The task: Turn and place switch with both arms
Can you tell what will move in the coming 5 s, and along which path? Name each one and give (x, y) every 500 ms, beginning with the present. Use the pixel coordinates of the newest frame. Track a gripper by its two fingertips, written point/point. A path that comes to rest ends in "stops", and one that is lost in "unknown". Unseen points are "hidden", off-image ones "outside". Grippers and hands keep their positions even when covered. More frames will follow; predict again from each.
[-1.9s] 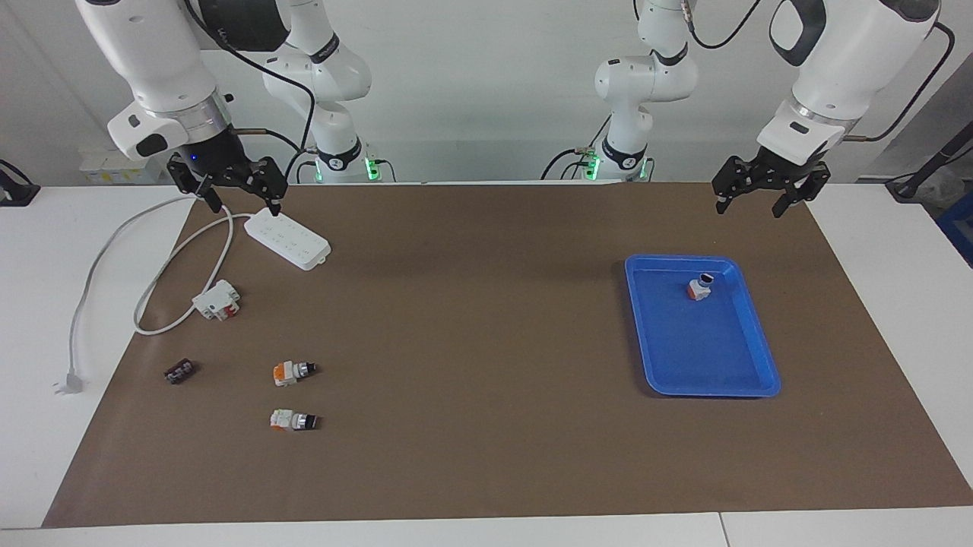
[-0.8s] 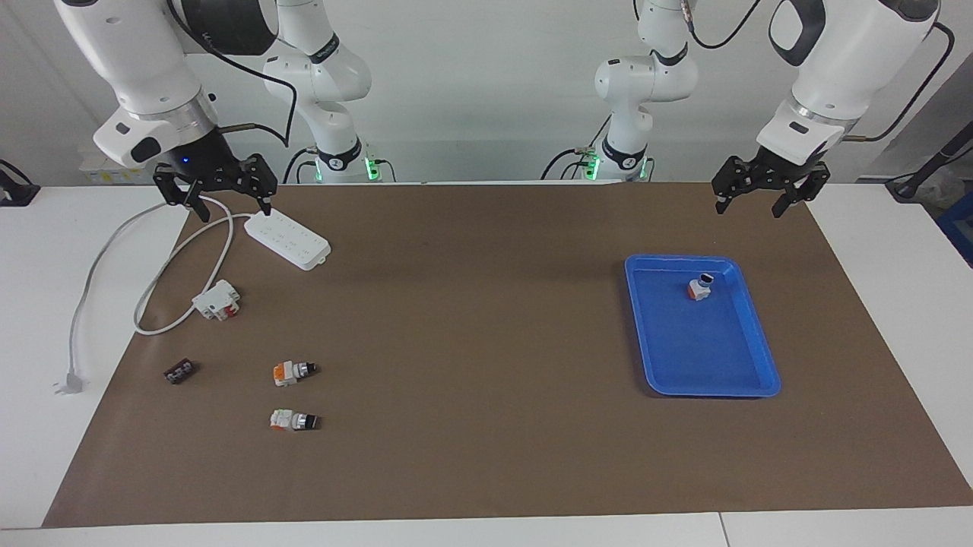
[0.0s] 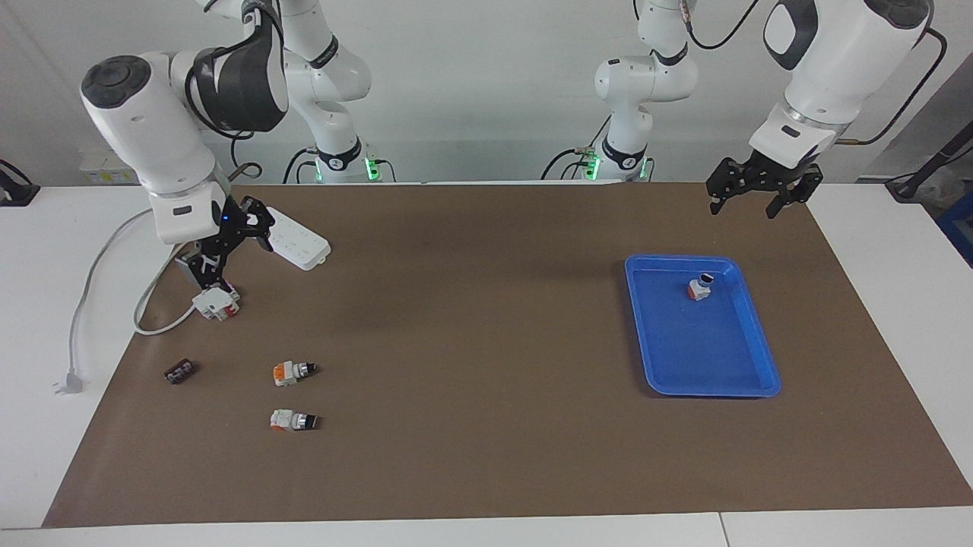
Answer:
white and orange switch with black knob: (293, 372) (293, 372) (293, 372) (293, 372) (293, 372) (295, 371) (312, 344) (360, 294) (398, 262) (424, 238) (433, 226)
robot's left gripper: (717, 210)/(769, 213) (716, 209)/(768, 212) (715, 209)/(766, 212) (714, 209)/(766, 212) (714, 209)/(766, 212) (715, 209)/(766, 212) (715, 214)/(767, 217) (649, 221)/(691, 232) (567, 212)/(593, 227) (499, 195)/(515, 209) (478, 209)/(493, 221)
robot's right gripper: (229, 289)/(267, 251) (257, 334)/(268, 290) (277, 372)/(272, 330) (287, 395)/(277, 356) (288, 395)/(280, 358) (286, 387)/(285, 370) (301, 362)/(301, 344) (361, 307)/(358, 290) (401, 276)/(400, 258) (421, 254)/(420, 236) (430, 241)/(428, 223)

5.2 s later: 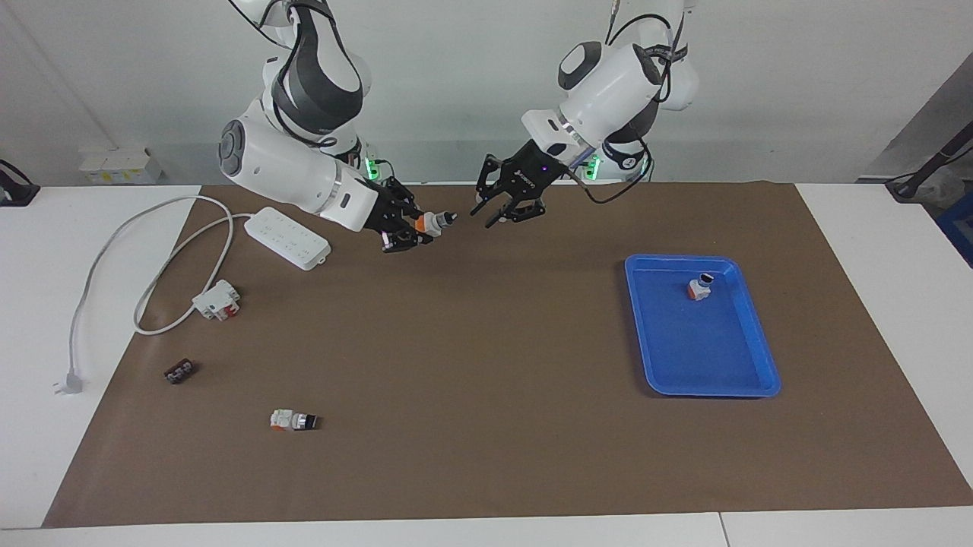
robot's left gripper: (471, 213)/(485, 225) (453, 219)/(467, 231) (449, 219)/(461, 230) (437, 212)/(449, 223) (438, 213)/(449, 223) (439, 210)/(451, 221) (441, 209)/(451, 219) (445, 212)/(456, 222) (443, 211)/(453, 221) stops

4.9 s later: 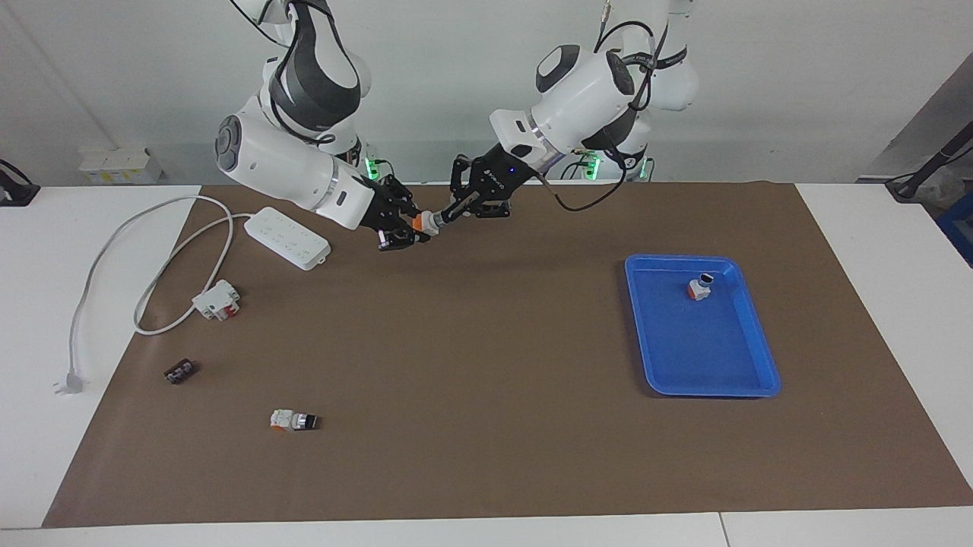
white and orange switch with black knob: (430, 222) (430, 222) (430, 223) (430, 223) (430, 223) (430, 223) (433, 226) (447, 240) (488, 258) (568, 278) (647, 287)
robot's left gripper: (446, 214)/(450, 217) (446, 214)/(450, 217) (446, 217)/(449, 218) (446, 218)/(449, 218) (447, 220)/(449, 217) (448, 220)/(448, 217) (449, 221)/(449, 218) (462, 230)/(463, 228) (498, 248)/(500, 247) (580, 270)/(584, 269) (665, 281)/(670, 280)
robot's right gripper: (427, 239)/(426, 220) (427, 239)/(426, 221) (427, 241)/(426, 223) (426, 241)/(426, 223) (426, 241)/(426, 223) (426, 241)/(426, 223) (426, 243)/(426, 219) (421, 251)/(420, 209) (381, 257)/(388, 215) (330, 256)/(353, 216) (293, 259)/(336, 227)

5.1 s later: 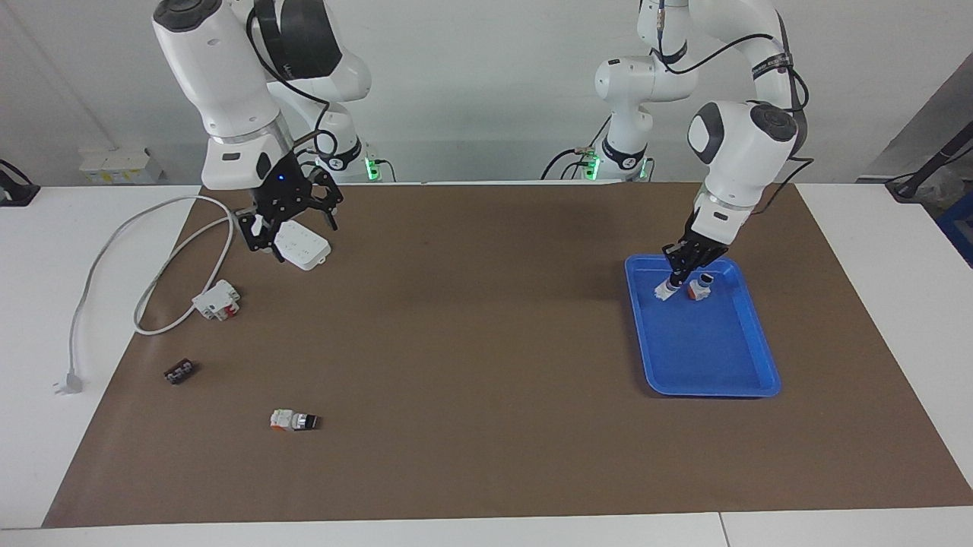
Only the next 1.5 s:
robot's left gripper: (677, 281)/(681, 280) (680, 273)/(708, 270) (709, 238)/(747, 234) (719, 198)/(764, 195)
robot's right gripper: (282, 258)/(330, 230) (232, 249)/(290, 240) (214, 220)/(268, 219) (213, 213)/(268, 215)

